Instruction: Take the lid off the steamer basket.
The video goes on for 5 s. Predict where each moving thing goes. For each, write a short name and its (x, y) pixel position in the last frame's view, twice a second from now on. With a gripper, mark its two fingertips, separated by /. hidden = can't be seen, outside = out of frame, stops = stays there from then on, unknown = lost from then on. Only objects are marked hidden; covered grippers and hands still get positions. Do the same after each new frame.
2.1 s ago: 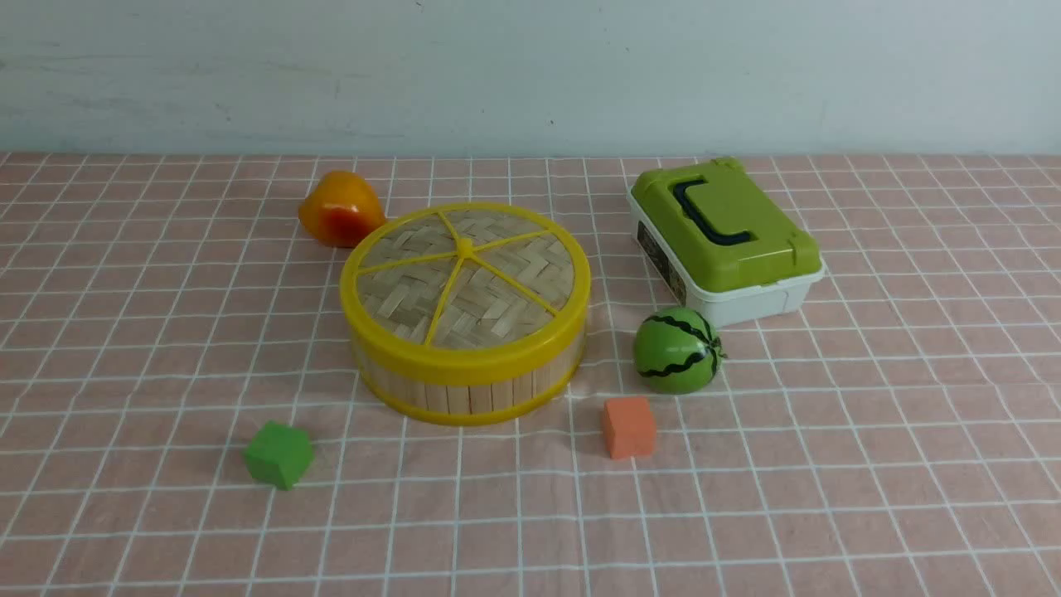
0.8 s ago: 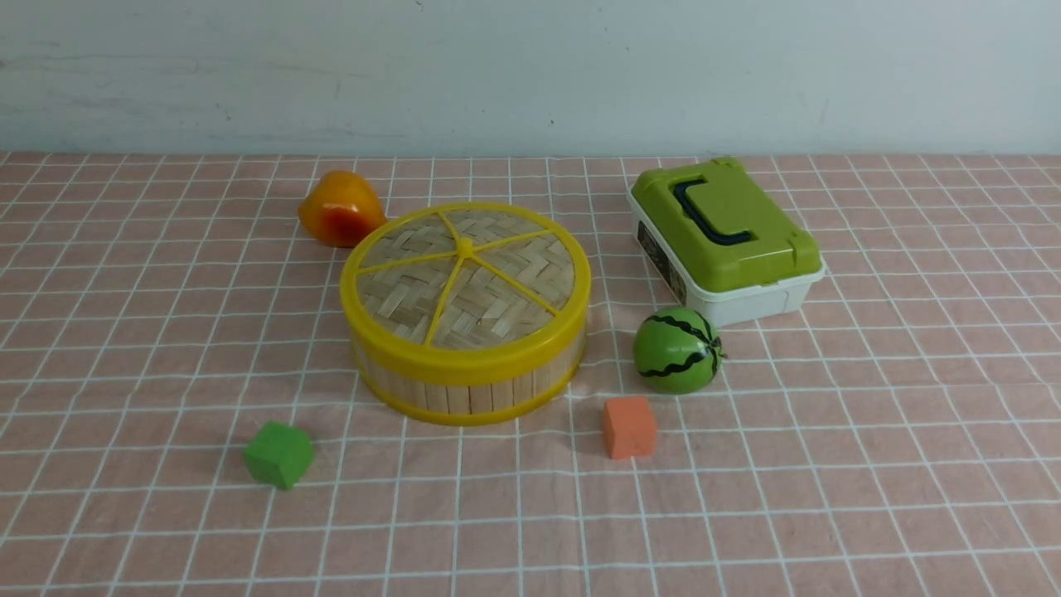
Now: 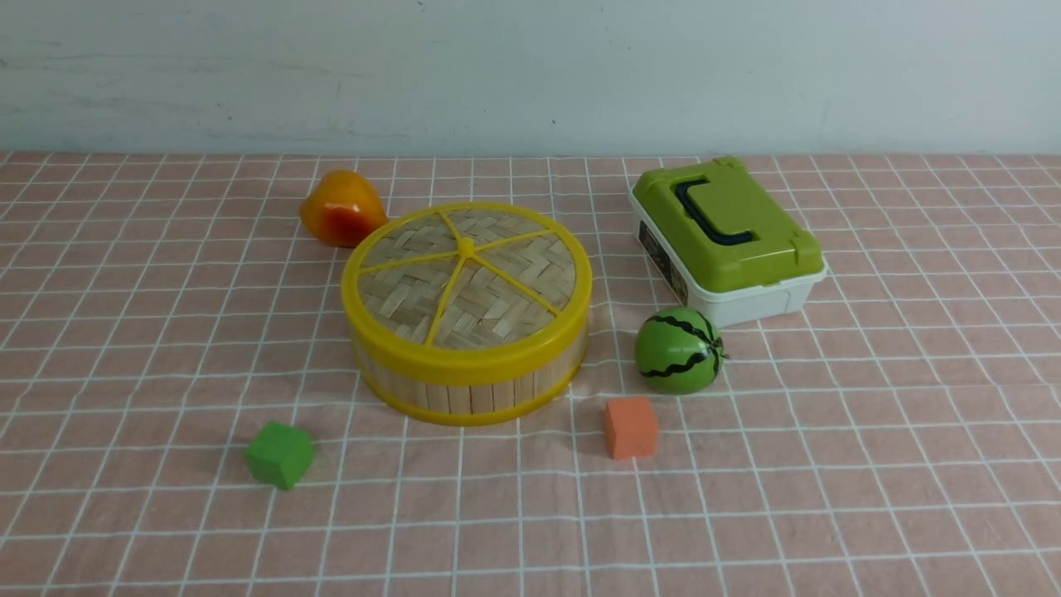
robot's left gripper: outside outside outside (231, 342)/(231, 342) (388, 233)/(388, 233) (446, 220)/(492, 224) (451, 232)/(494, 236) stops

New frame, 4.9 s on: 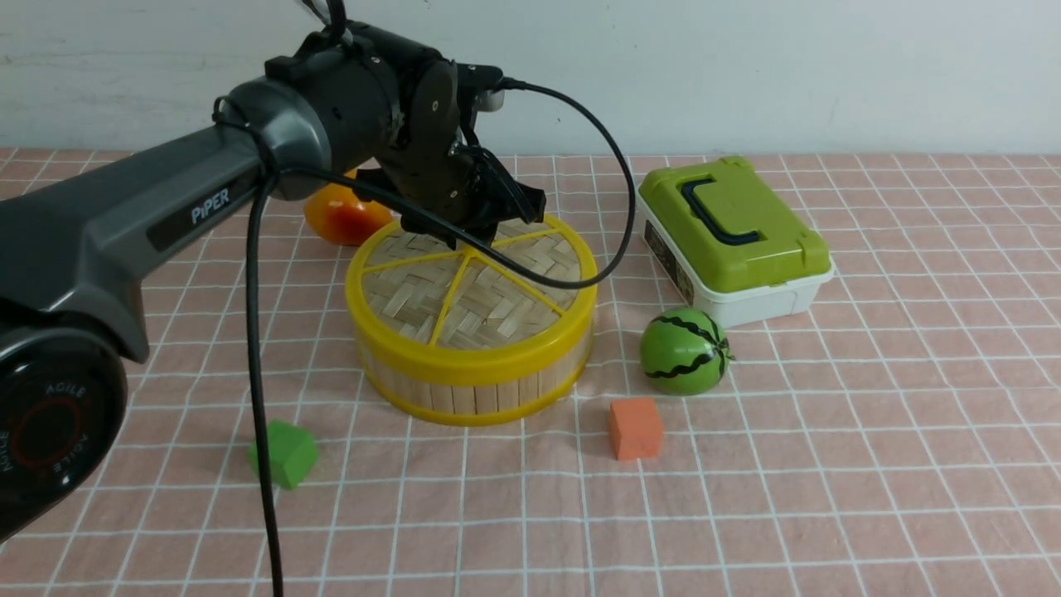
woven bamboo steamer lid with yellow rim: (467, 287) (467, 287) (331, 253) (194, 219) (237, 308) (229, 305) (216, 308) (230, 328) stops
robot's left gripper: (456, 231)/(488, 235) (460, 244)/(488, 247) (458, 204)/(472, 205) (193, 133)/(210, 133) (212, 266)/(227, 266) (211, 255)/(226, 255) (209, 253)/(224, 253) (200, 243)/(240, 242) outside outside outside

